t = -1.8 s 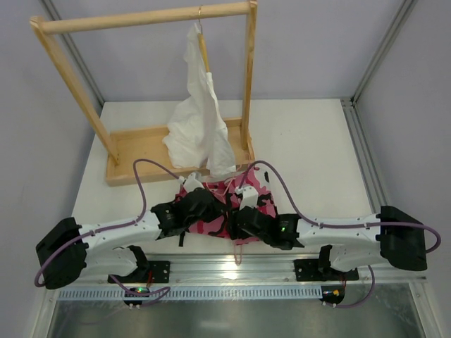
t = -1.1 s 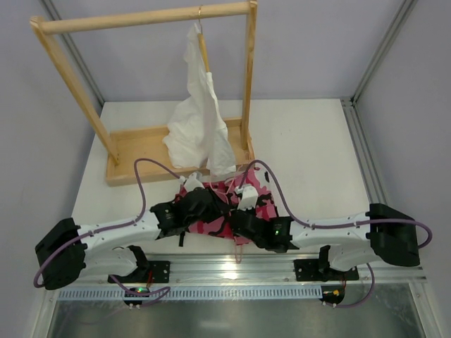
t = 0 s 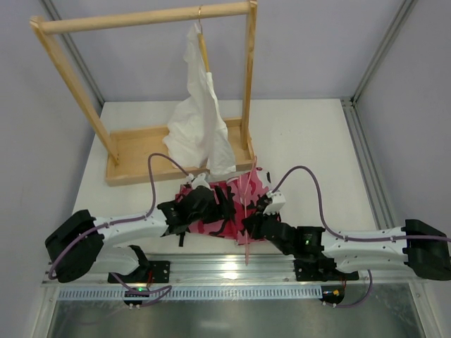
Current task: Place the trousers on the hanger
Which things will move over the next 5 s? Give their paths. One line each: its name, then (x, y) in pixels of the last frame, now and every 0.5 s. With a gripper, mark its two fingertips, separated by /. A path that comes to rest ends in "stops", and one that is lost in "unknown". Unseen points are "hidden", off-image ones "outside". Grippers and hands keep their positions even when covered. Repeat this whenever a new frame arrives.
pink wire hanger: (247, 208) (252, 209) (257, 209) (260, 208) (266, 206) (275, 203) (274, 208) (279, 213) (271, 211) stops
robot's left gripper: (221, 214)/(235, 210) (229, 212)/(242, 209) (241, 212)/(241, 212) (243, 212)/(243, 212) (243, 211)/(243, 211) (233, 207)/(233, 207) (217, 207)/(217, 207) (219, 209)/(219, 209) (198, 201)/(198, 201) (190, 214)/(190, 214) (193, 210)/(193, 210)
robot's right gripper: (244, 220)/(244, 220) (247, 220)/(247, 220) (254, 222)/(261, 222) (258, 212)/(270, 213) (267, 201)/(267, 201) (274, 197)/(274, 197) (277, 203)/(278, 204) (284, 208)/(284, 208) (276, 207)/(277, 207) stops

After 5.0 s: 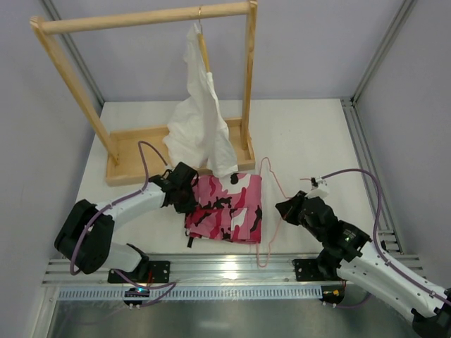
pink camouflage trousers: (225, 208) (226, 210) (227, 210) (227, 211) (228, 212) (228, 212) (227, 212) (227, 213) (227, 213) (231, 212) (236, 209)
pink wire hanger: (273, 209) (273, 217) (273, 217) (273, 218) (274, 219) (274, 220) (274, 220) (274, 220) (274, 220) (278, 218) (280, 210)
robot's left gripper: (193, 210)/(194, 210) (195, 192)/(202, 191) (245, 222)/(246, 222) (226, 225)/(228, 224) (200, 203)/(200, 203) (191, 199)/(192, 198) (196, 230)/(196, 230) (236, 187)/(236, 187) (256, 194)/(256, 194) (248, 200)/(248, 199) (235, 187)/(242, 185)
robot's right gripper: (278, 205)/(278, 206) (274, 212)/(274, 212) (274, 213)/(274, 213) (276, 215)/(276, 215) (274, 215)/(274, 215) (273, 216)/(273, 216) (272, 216)/(272, 216) (271, 215)/(272, 215) (273, 215)/(273, 215) (275, 216)/(275, 216) (273, 198)/(273, 198)

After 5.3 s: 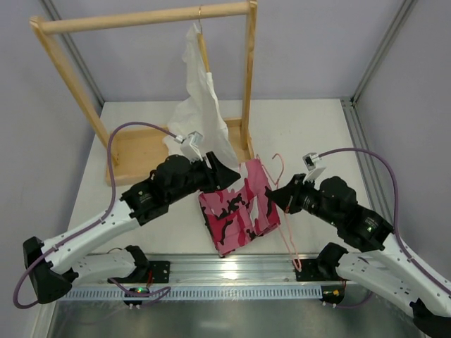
pink camouflage trousers: (239, 207) (235, 207) (231, 208) (229, 208) (229, 208) (228, 216) (228, 223) (229, 228) (226, 230) (221, 230) (220, 231)
pink wire hanger: (278, 206) (274, 205) (266, 205) (264, 205) (264, 205) (265, 204) (263, 208) (261, 214) (260, 215) (259, 212) (259, 210)
robot's left gripper: (229, 177)/(239, 175) (234, 179)/(241, 177) (252, 173)/(261, 171) (250, 170)/(260, 174) (253, 174)/(262, 180) (265, 169)/(265, 169) (266, 177)/(266, 177) (264, 177)/(265, 177) (262, 178)/(265, 180) (238, 172)/(248, 171) (243, 187)/(253, 182)
robot's right gripper: (268, 194)/(268, 194) (259, 191)/(259, 191) (251, 190)/(251, 189) (250, 189)/(251, 189) (250, 189)/(251, 189) (249, 190)/(249, 190) (252, 202)/(255, 201) (248, 210)/(252, 209) (254, 210)/(254, 210) (253, 208)/(253, 208) (252, 204)/(253, 203)

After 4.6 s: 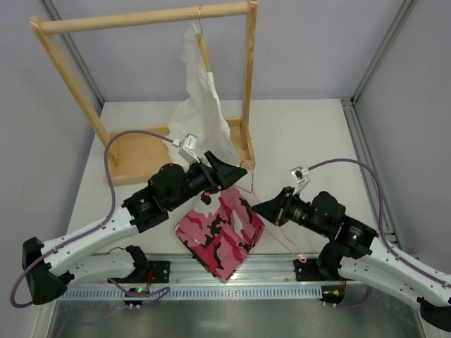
pink camouflage trousers: (220, 230) (220, 231) (220, 228) (216, 224) (188, 216) (172, 207) (178, 190) (162, 182) (168, 183) (184, 190) (185, 191)
pink wire hanger: (259, 211) (259, 210) (257, 208) (248, 206) (193, 217) (159, 190) (153, 167) (141, 154) (144, 167) (154, 205) (155, 208)
robot's left gripper: (235, 174)/(246, 170) (248, 188)/(257, 183) (254, 187)/(260, 185) (250, 188)/(251, 188) (194, 195)/(194, 195) (166, 165)/(166, 165) (156, 143)/(156, 143) (139, 130)/(139, 130) (139, 105)/(139, 105) (140, 122)/(142, 121) (133, 177)/(140, 167)
robot's right gripper: (253, 207)/(253, 207) (252, 203)/(253, 203) (250, 200)/(251, 200) (242, 201)/(244, 200) (250, 197)/(255, 193) (246, 197)/(257, 191) (261, 194)/(273, 189) (269, 193)/(281, 188) (277, 192)/(289, 188) (268, 195)/(284, 190) (213, 193)/(231, 186)

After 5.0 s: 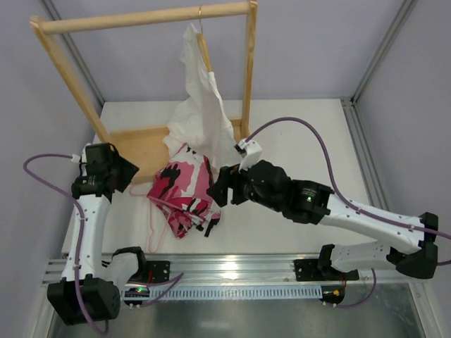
pink camouflage trousers: (185, 191) (185, 191) (185, 191) (185, 191) (185, 191) (185, 192) (185, 196) (183, 204) (177, 207) (172, 195) (172, 192)
pink wire hanger: (155, 208) (155, 208) (155, 208) (155, 208) (154, 208) (155, 203) (160, 194) (161, 186) (155, 169) (148, 153) (152, 153)
robot's left gripper: (131, 180)/(138, 169) (132, 206)/(140, 189) (141, 214)/(146, 195) (147, 202)/(149, 190) (146, 194)/(146, 194) (141, 180)/(141, 180) (146, 175)/(146, 175) (147, 172)/(147, 172) (137, 148)/(137, 148) (133, 126)/(134, 126) (144, 136)/(145, 136)
robot's right gripper: (208, 191)/(226, 184) (167, 196)/(184, 179) (168, 205)/(180, 185) (170, 206)/(182, 186) (173, 208)/(185, 189) (175, 207)/(184, 193) (183, 204)/(184, 203) (183, 217)/(184, 216) (179, 208)/(180, 207) (166, 197)/(167, 196) (176, 206)/(177, 205)

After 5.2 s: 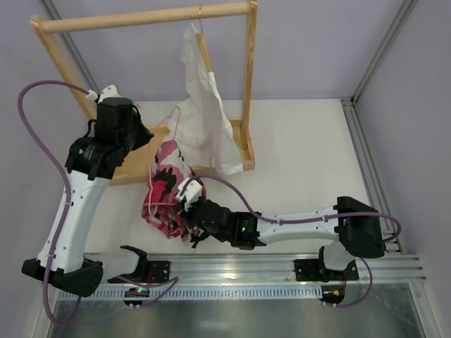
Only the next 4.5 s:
pink camouflage trousers: (173, 193) (165, 171) (160, 151) (163, 133) (159, 121) (155, 120) (156, 115) stops
pink wire hanger: (155, 155) (145, 127) (143, 103) (147, 83) (143, 73) (137, 75) (134, 72) (132, 72) stops
robot's left gripper: (147, 131)/(147, 130) (136, 105)/(136, 105) (136, 79)/(136, 79) (137, 59)/(137, 59) (140, 38)/(140, 38) (123, 37)/(123, 37) (121, 45)/(121, 45) (118, 60)/(124, 57) (115, 103)/(136, 94) (131, 120)/(142, 114)
robot's right gripper: (175, 205)/(175, 204) (163, 182)/(164, 181) (154, 161)/(155, 160) (151, 142)/(152, 141) (155, 120)/(156, 119) (149, 117)/(150, 117) (152, 123)/(152, 123) (152, 123)/(152, 122) (150, 124)/(150, 124) (148, 126)/(148, 126)

